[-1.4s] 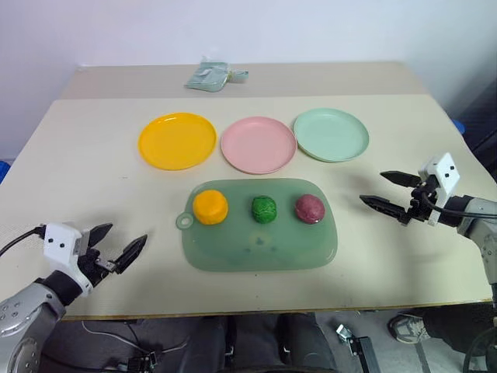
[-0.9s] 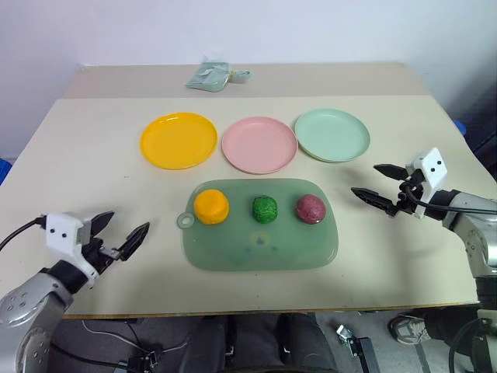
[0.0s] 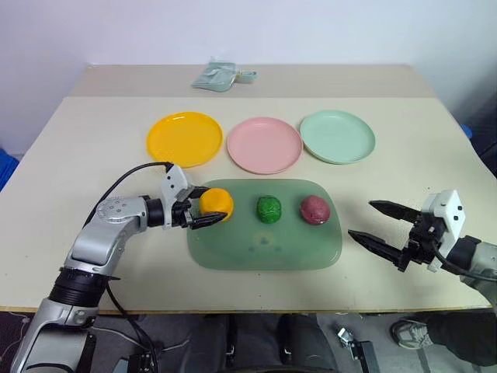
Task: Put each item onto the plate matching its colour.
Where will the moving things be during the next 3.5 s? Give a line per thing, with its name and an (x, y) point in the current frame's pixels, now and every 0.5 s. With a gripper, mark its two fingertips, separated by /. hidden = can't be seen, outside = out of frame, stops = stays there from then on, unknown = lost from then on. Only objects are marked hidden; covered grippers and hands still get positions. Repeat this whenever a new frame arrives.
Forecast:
yellow-orange round fruit: (216, 204) (177, 145) (166, 139) stops
green cabbage: (269, 209) (269, 209) (267, 209) (269, 208) (279, 149) (319, 147) (335, 146) (332, 145)
purple-red cabbage: (315, 210) (315, 210) (312, 209) hidden (314, 209) (314, 209) (309, 205) (295, 188)
left gripper: (211, 189)/(228, 214) (168, 137)/(191, 148) (143, 118)/(175, 120) (200, 197)/(216, 231) (211, 205)/(228, 240) (220, 206)/(238, 242) (223, 205)/(241, 240) (216, 204)/(234, 239)
right gripper: (368, 202)/(347, 231) (340, 182)/(320, 211) (298, 182)/(280, 215) (266, 190)/(251, 221) (281, 138)/(269, 157) (318, 121)/(295, 146) (316, 159)/(300, 182) (298, 175)/(285, 194)

